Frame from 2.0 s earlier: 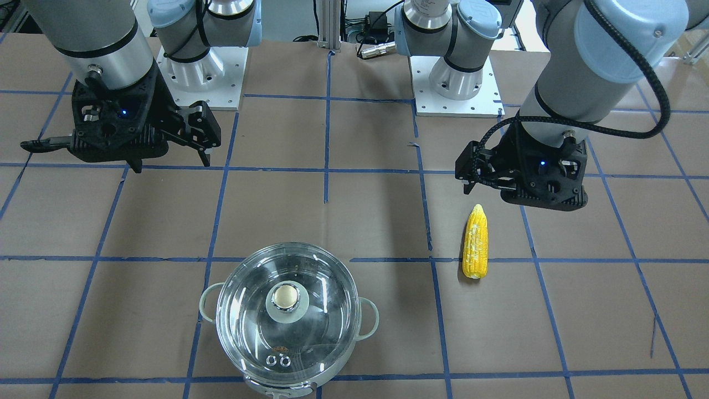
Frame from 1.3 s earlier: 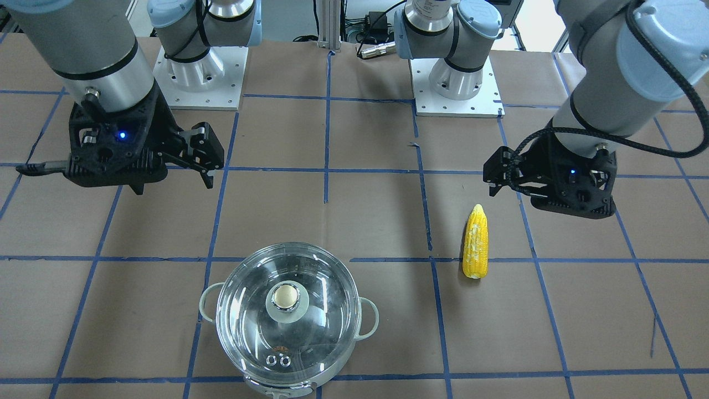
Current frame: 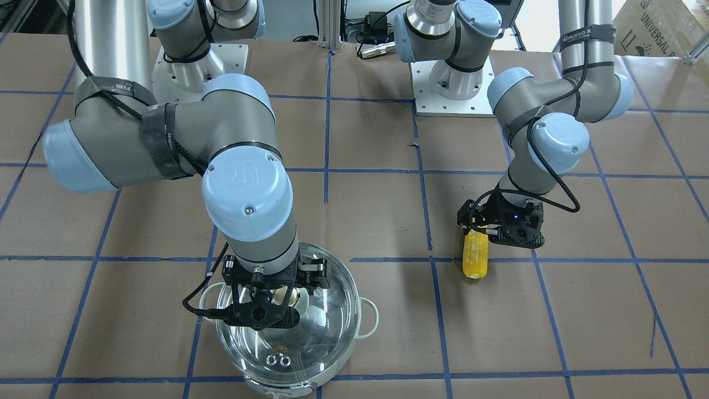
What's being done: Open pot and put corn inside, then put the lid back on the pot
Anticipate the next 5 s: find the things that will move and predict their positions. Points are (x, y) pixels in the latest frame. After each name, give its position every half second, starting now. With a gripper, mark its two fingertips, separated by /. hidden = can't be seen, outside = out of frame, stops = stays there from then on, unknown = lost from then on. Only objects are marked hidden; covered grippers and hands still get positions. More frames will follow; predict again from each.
glass pot lid: (287, 311) (285, 314) (285, 315) (260, 312) (216, 300) (169, 288) (122, 275) (122, 269) (123, 264) (117, 266) (110, 269)
yellow corn cob: (475, 243) (475, 243) (475, 243) (473, 243) (445, 252) (413, 264) (380, 275) (340, 298) (299, 321) stops
robot's left gripper: (508, 237)/(468, 232) (494, 238)/(456, 232) (489, 253)/(452, 247) (482, 256)/(460, 252) (494, 248)/(483, 247) (474, 241)/(463, 241) (387, 278)/(375, 279) (327, 312)/(316, 314) (309, 330)/(297, 332) (325, 326)/(282, 334) (355, 332)/(302, 335)
robot's right gripper: (310, 289)/(258, 286) (306, 295)/(268, 294) (299, 301)/(271, 299) (279, 294)/(248, 293) (220, 288)/(187, 289) (156, 269)/(123, 272) (129, 261)/(98, 265) (130, 253)/(100, 256) (133, 249)/(103, 252) (131, 250)/(101, 253) (124, 252)/(92, 255)

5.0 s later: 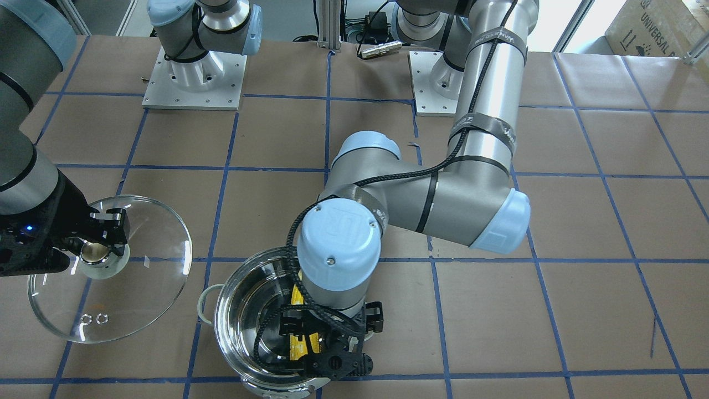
glass pot lid: (110, 269) (157, 281) (221, 298) (262, 308) (275, 311) (283, 313) stops
robot's left gripper: (355, 332)/(302, 335) (441, 294)/(385, 290) (502, 219)/(447, 217) (508, 203)/(453, 202) stops
robot's right gripper: (124, 252)/(92, 255) (163, 253)/(131, 255) (224, 269)/(193, 270) (289, 297)/(260, 296) (298, 301)/(269, 301) (298, 297)/(270, 296) (299, 297)/(271, 296) (300, 297)/(271, 297) (305, 298)/(258, 297) (267, 253)/(209, 257) (217, 183)/(160, 189)

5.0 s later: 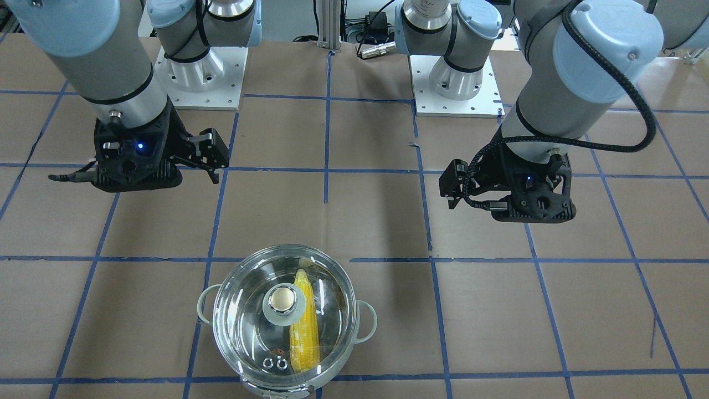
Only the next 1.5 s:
robot's right gripper: (217, 183)/(160, 189) (211, 167)/(153, 172) (208, 163)/(149, 167) (207, 164)/(148, 169)

